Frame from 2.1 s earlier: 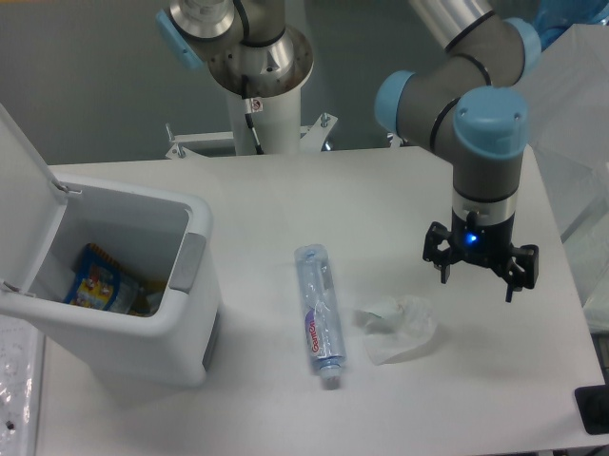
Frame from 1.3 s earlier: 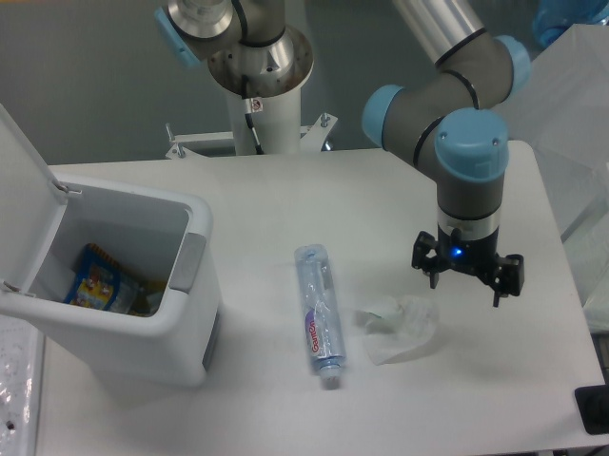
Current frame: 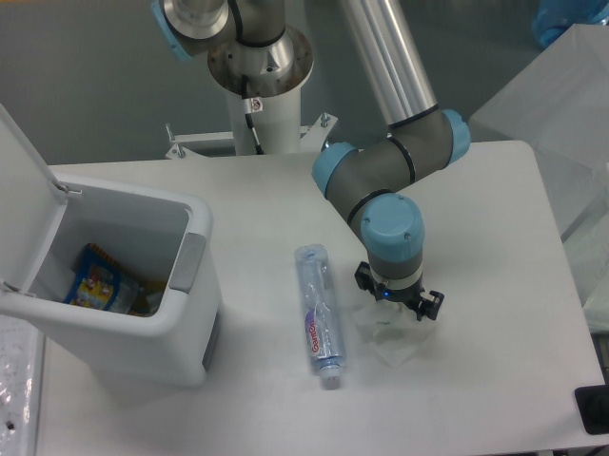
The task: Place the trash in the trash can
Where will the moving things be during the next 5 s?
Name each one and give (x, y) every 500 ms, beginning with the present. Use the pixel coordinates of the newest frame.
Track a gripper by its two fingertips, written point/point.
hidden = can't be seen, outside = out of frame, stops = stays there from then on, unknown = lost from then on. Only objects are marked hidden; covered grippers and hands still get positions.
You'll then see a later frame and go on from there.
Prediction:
crumpled white wrapper: (396, 332) (402, 341) (422, 350) (392, 352) (322, 326) (200, 293) (127, 284) (125, 291) (146, 291) stops
gripper: (431, 312)/(393, 297) (414, 310)/(414, 310) (434, 315)/(434, 315) (402, 323)/(402, 323) (348, 297)/(348, 297) (223, 267)/(223, 267) (187, 259)/(127, 232) (192, 261)/(128, 232) (351, 306)/(276, 290) (428, 360)/(362, 356) (432, 360)/(372, 360)

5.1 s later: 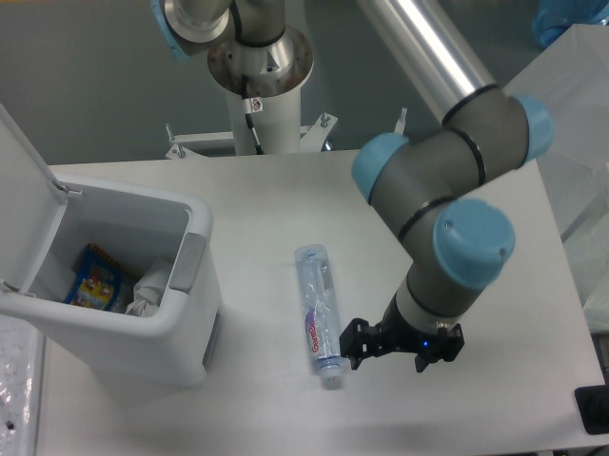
clear plastic water bottle: (320, 313) (320, 313) (320, 313) (320, 313) hidden hidden hidden (346, 346) (319, 348) (237, 303) (142, 252)
gripper: (431, 361)/(372, 360) (426, 364)/(369, 369) (407, 376)/(353, 382) (376, 367)/(324, 369) (365, 370)/(331, 371) (354, 370)/(342, 370) (365, 368)/(354, 369) (388, 398)/(375, 398) (371, 398)/(354, 395) (264, 326)/(243, 317) (147, 267)/(126, 255)

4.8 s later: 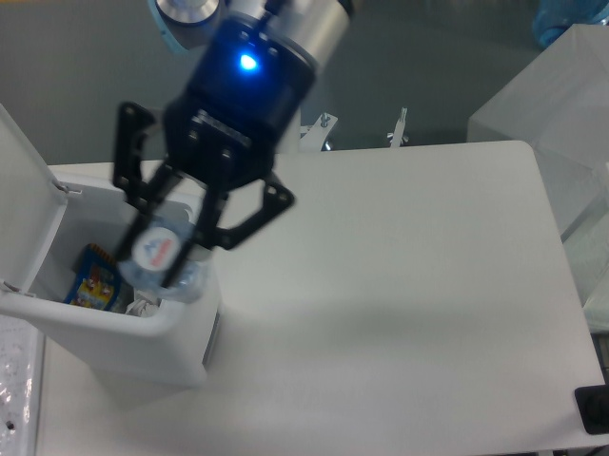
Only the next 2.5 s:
clear plastic water bottle: (167, 259) (94, 238) (92, 247) (110, 287) (116, 300) (116, 300)
gripper: (186, 273)/(164, 261) (85, 257)/(65, 244) (85, 262)/(62, 247) (136, 263)/(63, 209) (293, 264)/(210, 224) (475, 284)/(399, 265)

